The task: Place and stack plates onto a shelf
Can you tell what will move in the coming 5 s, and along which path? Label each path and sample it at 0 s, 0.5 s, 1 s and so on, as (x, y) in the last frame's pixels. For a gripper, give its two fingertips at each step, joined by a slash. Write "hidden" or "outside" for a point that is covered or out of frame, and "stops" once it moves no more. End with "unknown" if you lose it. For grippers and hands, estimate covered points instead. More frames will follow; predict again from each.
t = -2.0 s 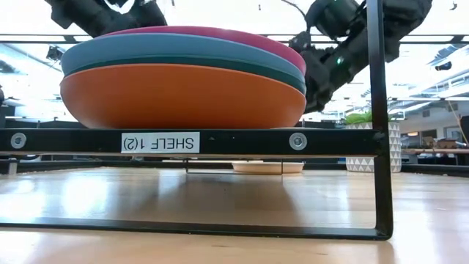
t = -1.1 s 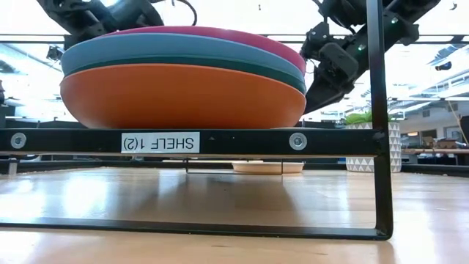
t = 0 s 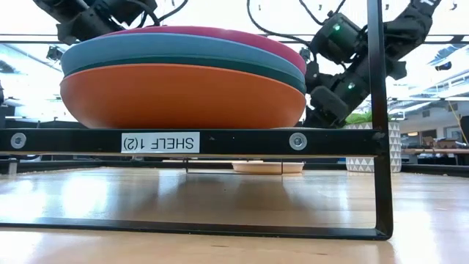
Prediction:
beige plate: (268, 166) (268, 166) (268, 166) (268, 166) (268, 166) (268, 166) (268, 166) (268, 166) (295, 168) (322, 169) (322, 169)
robot's left gripper: (184, 110)/(185, 110) (168, 89)/(166, 85) (151, 84)/(147, 78) (146, 132)/(145, 135) (166, 135)/(167, 139) (171, 96)/(171, 97) (163, 46)/(160, 41) (149, 16)/(144, 8) (144, 27)/(138, 20) (142, 28)/(137, 21) (133, 42)/(127, 34)
robot's right gripper: (290, 147)/(291, 148) (293, 137)/(294, 137) (298, 129)/(298, 130) (311, 119)/(310, 119) (321, 125)/(320, 123) (305, 150)/(304, 147) (295, 164)/(293, 160) (290, 164)/(287, 160) (318, 174)/(312, 172) (342, 161)/(333, 160) (349, 169)/(342, 168)

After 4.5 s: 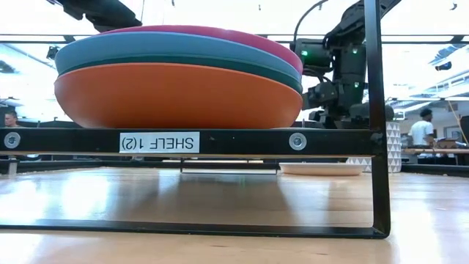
beige plate: (322, 169) (322, 169) (322, 169) (322, 169) (325, 169) (307, 142) (284, 109) (270, 89) hidden hidden hidden
robot's left gripper: (142, 28)/(137, 21) (133, 42)/(127, 34) (133, 43)/(127, 35) (133, 43)/(127, 35) (133, 43)/(127, 35) (132, 44)/(126, 36) (131, 46)/(125, 38) (132, 58)/(126, 50) (132, 67)/(126, 61) (131, 69)/(126, 62) (125, 73)/(119, 66)
robot's right gripper: (342, 161)/(333, 160) (349, 169)/(342, 168) (342, 161)/(338, 160) (342, 166)/(335, 163) (348, 173)/(345, 172) (365, 157)/(365, 157) (343, 95)/(342, 95) (266, 82)/(265, 82) (246, 119)/(243, 117) (249, 109)/(247, 107) (324, 88)/(319, 89)

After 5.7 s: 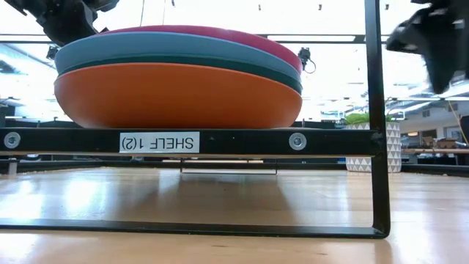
peach plate: hidden hidden hidden hidden (359, 76) (284, 66) hidden hidden hidden hidden hidden
robot's left gripper: (124, 72)/(117, 66) (125, 72)/(118, 66) (125, 72)/(118, 66) (125, 72)/(118, 66) (128, 67)/(122, 61) (130, 67)/(124, 61) (131, 68)/(125, 61) (139, 91)/(137, 89) (147, 130)/(147, 130) (162, 131)/(162, 132) (170, 133)/(170, 134)
robot's right gripper: outside/(440, 92) outside outside outside (409, 68)/(408, 68) (306, 86)/(305, 86) (258, 109)/(255, 108) (272, 90)/(265, 91) (258, 118)/(254, 117) (272, 80)/(270, 79) (313, 60)/(309, 61)

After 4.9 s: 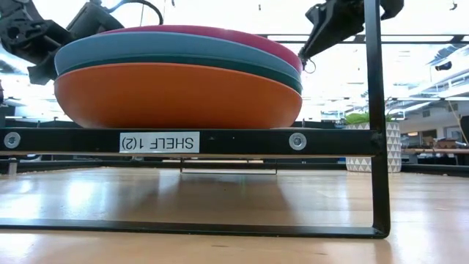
robot's left gripper: (169, 137)/(170, 138) (174, 121)/(174, 122) (174, 111)/(173, 112) (178, 125)/(178, 126) (175, 100)/(173, 99) (149, 88)/(147, 86) (134, 84)/(132, 81) (125, 70)/(121, 67) (113, 64)/(110, 62) (104, 60)/(102, 59) (105, 59)/(103, 57)
robot's right gripper: (306, 56)/(303, 56) (335, 92)/(331, 92) (340, 86)/(336, 86) (335, 82)/(331, 82) (349, 93)/(344, 93) (357, 79)/(354, 82) (368, 71)/(366, 74) (370, 74)/(368, 77) (372, 63)/(370, 67) (367, 61)/(366, 65) (368, 53)/(367, 57)

